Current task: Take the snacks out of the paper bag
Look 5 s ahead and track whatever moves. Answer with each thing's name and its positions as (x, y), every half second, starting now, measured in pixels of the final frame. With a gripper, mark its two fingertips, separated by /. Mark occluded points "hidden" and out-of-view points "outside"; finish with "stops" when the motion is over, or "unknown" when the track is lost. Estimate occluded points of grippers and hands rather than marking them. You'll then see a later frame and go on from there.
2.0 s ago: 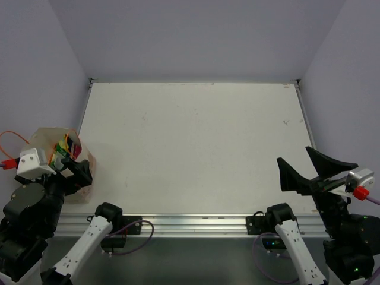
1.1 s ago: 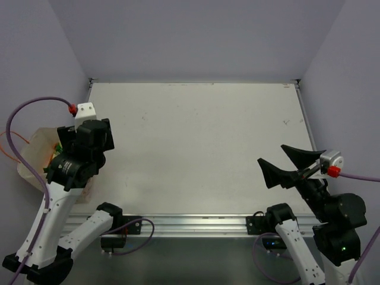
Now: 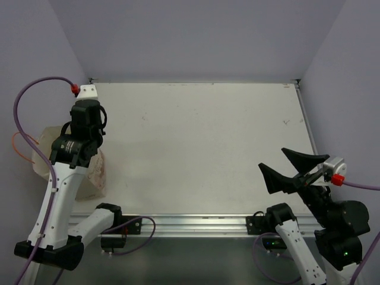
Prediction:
paper bag with orange handles: (71, 163) (97, 153) (144, 136) (151, 135) (161, 137) (169, 139) stops
green and yellow candy packet: hidden hidden (139, 127) hidden (163, 120) (171, 133) stops
blue and white chip packet: hidden (104, 141) (151, 124) hidden hidden (178, 141) stops
purple candy packet: hidden (110, 138) (159, 120) (163, 113) hidden (185, 142) (186, 142) (186, 142) (186, 142) (186, 142) (183, 143)
robot's left gripper: (88, 124)/(88, 124) (123, 109)/(123, 109) (174, 103)/(175, 103) (166, 95)/(189, 102) (173, 103)/(193, 109) (173, 115)/(195, 123) (162, 96)/(187, 104) (125, 112)/(147, 116) (137, 108)/(149, 113) (144, 114)/(150, 117) (150, 113)/(150, 113)

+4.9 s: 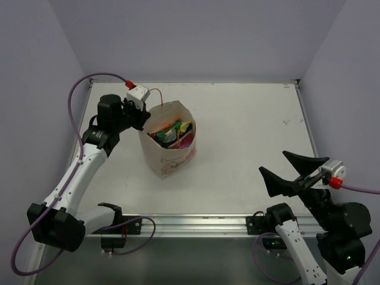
paper bag with orange handles: (168, 139) (164, 136) (159, 134) (153, 138) (155, 139) (156, 141) (156, 142) (157, 143) (158, 145) (159, 146) (159, 149)
green and yellow candy packet: (171, 132) (168, 131) (163, 131) (153, 135) hidden hidden (164, 132) (203, 123) (212, 139) stops
blue and white chip packet: (178, 141) (172, 141) (166, 142) (159, 148) (158, 152) (159, 153) (160, 149) (163, 147) (165, 148) (165, 148) hidden
purple candy packet: (185, 142) (176, 148) (171, 149) (163, 156) (159, 159) (160, 159) (159, 159) (162, 158) (165, 159) (165, 161) (165, 165)
orange candy packet: (166, 127) (162, 124) (157, 122) (148, 126) (154, 122) (156, 124) (157, 125) (158, 125) (158, 127) (158, 128) (158, 130)
purple candy packet: hidden (151, 140) (147, 139) (142, 145) hidden (143, 149) (142, 145) (143, 146) (145, 148) (145, 148) hidden
dark blue chip packet with green lettering: hidden (149, 140) (144, 140) (140, 146) (141, 148) (140, 148) (138, 147) (139, 147) (141, 150) stops
robot's left gripper: (149, 114)/(149, 114) (147, 108)/(148, 108) (141, 107)/(141, 107) (137, 114)/(137, 114) (145, 112)/(145, 112) (143, 115)/(143, 115) (142, 114)/(142, 114) (143, 116)/(143, 116) (145, 120)/(145, 120) (145, 122)/(145, 122) (147, 127)/(147, 127)
robot's right gripper: (261, 165)/(283, 150) (234, 139)/(249, 125) (177, 132)/(188, 111) (164, 143)/(165, 118) (157, 148)/(157, 127) (156, 140)/(156, 140) (172, 136)/(172, 135) (218, 120)/(218, 120) (203, 138)/(208, 124) (186, 139)/(190, 118) (167, 161)/(165, 147)

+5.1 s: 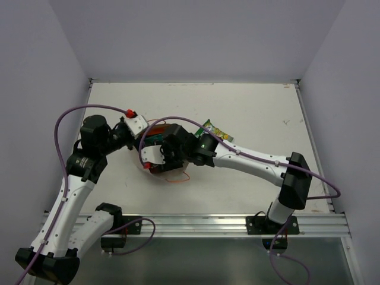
paper bag with orange handles: (159, 150) (159, 151) (159, 153) (160, 152) (160, 150) (160, 151) (160, 153) (162, 156) (162, 158) stops
blue and white chip packet: hidden hidden hidden (180, 144) (213, 110) hidden hidden (240, 129) stops
orange candy packet: (158, 131) (159, 131) (160, 132) (160, 136) (161, 136) (162, 136) (163, 137) (164, 139) (163, 142) (162, 146) (162, 146)
dark blue chip packet with green lettering: (140, 151) (140, 151) (140, 152) (141, 155) (141, 155) (141, 156) (141, 157) (142, 159) stops
teal candy packet: (159, 142) (159, 142) hidden (162, 147) (164, 149) (165, 149) (165, 150) hidden hidden hidden hidden
robot's left gripper: (147, 127)/(147, 127) (147, 128)/(148, 128) (148, 128)/(148, 128) (147, 126)/(147, 126) (148, 127)/(148, 127) (148, 128)/(148, 128) (149, 129)/(149, 129) (149, 132)/(149, 132) (149, 134)/(149, 135) stops
robot's right gripper: (167, 162)/(165, 149) (162, 158)/(160, 148) (163, 155)/(163, 155) (181, 138)/(181, 138) (234, 96)/(234, 95) (249, 103)/(250, 102) (218, 125)/(227, 113) (178, 155)/(180, 134) (175, 176)/(173, 160) (178, 176)/(177, 161) (178, 168)/(177, 163)

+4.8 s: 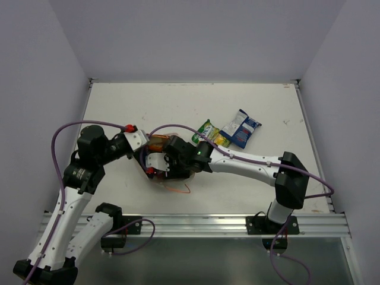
paper bag with orange handles: (163, 160) (163, 160) (162, 155) (162, 152) (162, 152) (162, 154) stops
purple candy packet: hidden (166, 172) (182, 137) (227, 87) hidden hidden (270, 119) stops
orange candy packet: (161, 146) (162, 145) (165, 149) (167, 151) (167, 151) (167, 153) (167, 155) (167, 155) (166, 156) hidden (160, 156)
robot's right gripper: (178, 172)/(177, 160) (177, 166)/(177, 166) (183, 143)/(183, 143) (248, 82)/(248, 82) (284, 108)/(284, 108) (236, 114)/(253, 107) (175, 155)/(178, 135) (167, 169)/(166, 157) (166, 159)/(166, 148) (166, 156)/(167, 154) (168, 152)/(168, 152)

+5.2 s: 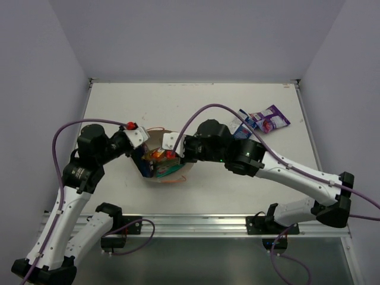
paper bag with orange handles: (163, 156) (157, 145) (157, 142) (159, 146) (159, 149) (159, 149) (159, 150) (159, 151) (160, 150) (158, 147) (156, 145)
orange candy packet: (160, 156) (196, 128) (241, 125) (250, 151) (245, 159) stops
purple candy packet: (148, 162) (146, 153) (146, 148) (150, 151) (151, 154) (151, 153) (151, 154) (154, 152) (161, 144) (186, 126) (231, 89)
dark blue chip packet with green lettering: (141, 162) (138, 154) (139, 149) (143, 151) (143, 153) (142, 153) (143, 154) (144, 154) (146, 153) stops
teal candy packet: (169, 169) (167, 160) (165, 157) (169, 158) (169, 158) (167, 159) hidden (167, 162) hidden (168, 156) (168, 155)
robot's left gripper: (145, 133)/(145, 133) (146, 125)/(146, 126) (145, 115)/(145, 115) (142, 121)/(142, 121) (141, 126)/(141, 126) (143, 129)/(143, 129) (145, 130)/(145, 130) (147, 129)/(147, 129) (146, 128)/(146, 128) (140, 124)/(140, 124) (139, 121)/(139, 122)
robot's right gripper: (171, 148)/(171, 148) (218, 114)/(218, 113) (260, 123)/(260, 123) (232, 153)/(248, 148) (178, 145)/(191, 136) (152, 155)/(160, 148) (151, 153)/(158, 148) (146, 155)/(152, 150) (154, 156)/(154, 156) (171, 137)/(172, 137) (223, 82)/(223, 82)

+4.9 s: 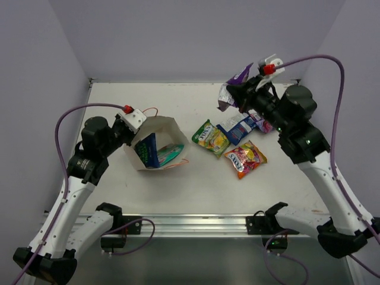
purple candy packet: (235, 87) (208, 99) (192, 107) stops
dark blue chip packet with green lettering: (147, 151) (147, 152) (147, 152) (146, 151) (147, 152) (152, 148) (163, 136) (213, 111) (227, 92) (212, 93) (205, 97)
robot's left gripper: (139, 121)/(139, 121) (140, 123)/(140, 123) (141, 125)/(141, 125) (142, 125)/(142, 125) (142, 125)/(142, 125) (143, 125)/(143, 125) (141, 124)/(141, 124) (141, 123)/(141, 123) (141, 120)/(141, 120) (143, 121)/(143, 121) (148, 136)/(148, 136)
robot's right gripper: (226, 86)/(226, 86) (190, 97)/(191, 96) (205, 111)/(219, 108) (158, 139)/(171, 128) (146, 157)/(160, 149) (151, 157)/(151, 156) (156, 142)/(156, 142) (217, 116)/(217, 115) (222, 93)/(222, 93) (218, 100)/(230, 100) (184, 133)/(193, 117)

